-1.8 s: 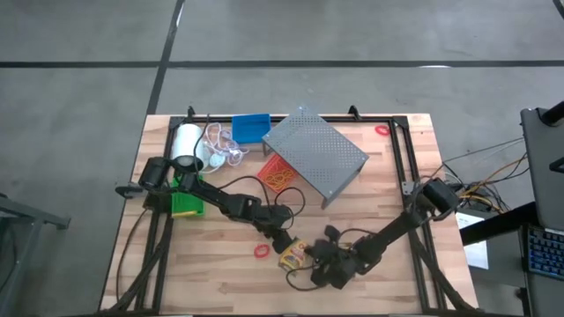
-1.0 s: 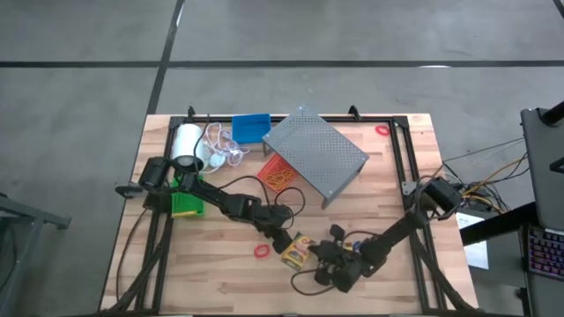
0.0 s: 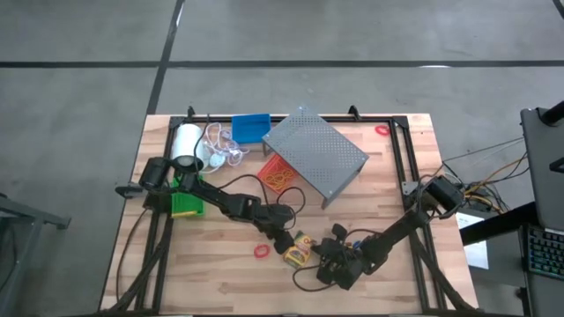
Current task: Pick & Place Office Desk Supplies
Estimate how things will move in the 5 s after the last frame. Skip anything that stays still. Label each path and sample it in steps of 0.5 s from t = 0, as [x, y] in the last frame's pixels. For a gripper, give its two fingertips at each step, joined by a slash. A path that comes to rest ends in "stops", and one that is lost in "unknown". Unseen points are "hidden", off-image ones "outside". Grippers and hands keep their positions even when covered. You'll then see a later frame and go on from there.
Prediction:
yellow crayon box: [299, 250] [299, 250] [300, 250] [300, 250] [300, 250] [300, 250] [300, 251] [300, 251] [300, 251] [300, 249] [288, 239]
robot's right gripper: [312, 249]/[312, 249] [312, 249]/[312, 249] [312, 249]/[312, 249] [312, 249]/[312, 249] [312, 249]/[312, 249] [312, 249]/[312, 249] [312, 249]/[313, 249] [317, 246]/[317, 246] [324, 238]/[324, 238] [328, 234]/[328, 234] [330, 236]/[330, 236]

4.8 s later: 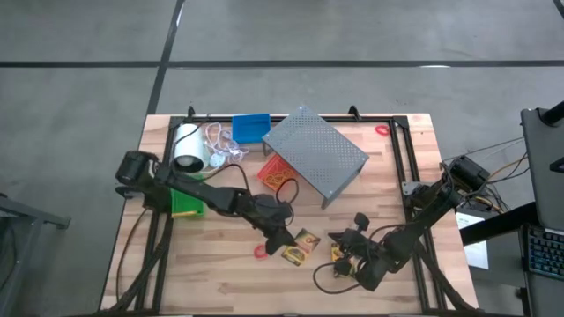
yellow crayon box: [300, 247] [268, 226] [236, 204] [202, 189] [189, 193] [186, 197] [185, 202] [185, 206] stops
robot's left gripper: [295, 244]/[295, 245] [278, 213]/[278, 215] [236, 188]/[238, 189] [202, 184]/[204, 185] [186, 190]/[189, 190] [184, 193]/[187, 193] [196, 192]/[198, 193] [195, 197]/[197, 198] [195, 197]/[199, 198] [198, 196]/[203, 197] [213, 166]/[217, 168]

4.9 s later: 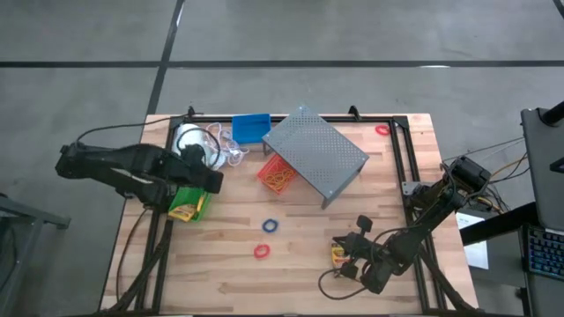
robot's left gripper: [210, 174]/[215, 175] [244, 174]/[245, 179] [259, 197]/[260, 202] [266, 208]/[266, 214] [267, 200]/[267, 206] [259, 193]/[259, 200] stops
robot's right gripper: [333, 238]/[333, 238] [333, 238]/[333, 238] [342, 258]/[342, 258] [341, 256]/[341, 256] [339, 253]/[339, 253] [339, 253]/[339, 253] [339, 253]/[339, 253] [339, 253]/[339, 253] [339, 253]/[339, 253] [339, 252]/[339, 252] [342, 234]/[342, 234]

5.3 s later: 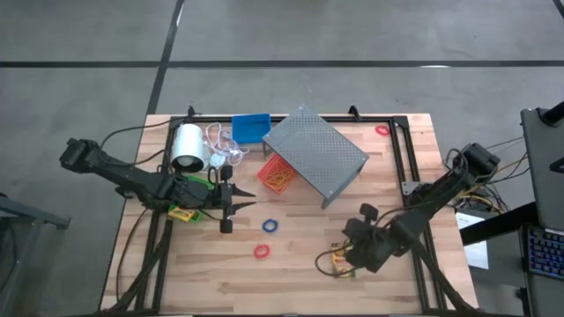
robot's right gripper: [342, 232]/[342, 231] [342, 236]/[344, 233] [343, 246]/[344, 238] [344, 245]/[345, 238] [344, 245]/[345, 238] [343, 249]/[344, 244] [342, 249]/[343, 245] [343, 250]/[344, 246] [346, 252]/[346, 249] [348, 253]/[348, 253] [344, 248]/[344, 248]

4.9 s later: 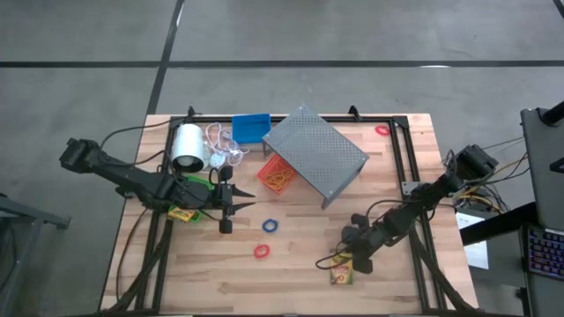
yellow crayon box: [341, 267] [333, 257] [329, 252] [327, 247] [325, 242] [324, 236] [324, 231] stops
robot's right gripper: [345, 250]/[345, 250] [336, 242]/[336, 242] [334, 236]/[334, 236] [333, 233]/[333, 233] [331, 226]/[331, 226] [331, 223]/[331, 223] [329, 218]/[329, 218] [330, 220]/[330, 220] [334, 215]/[336, 212] [332, 209]/[333, 206] [329, 214]/[331, 210]

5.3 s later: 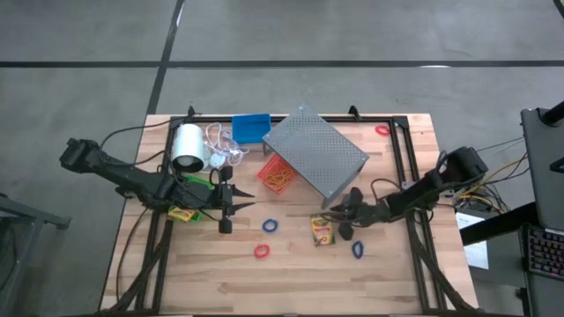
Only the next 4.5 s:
yellow crayon box: [323, 229] [322, 229] [322, 229] [321, 230] [316, 236] [302, 242] [294, 244] stops
robot's right gripper: [328, 214]/[329, 210] [327, 212]/[329, 208] [327, 215]/[328, 211] [326, 219]/[327, 215] [321, 227]/[322, 223] [306, 231]/[307, 227] [295, 235]/[296, 230] [303, 237]/[304, 232] [300, 243]/[301, 238] [301, 250]/[301, 245]

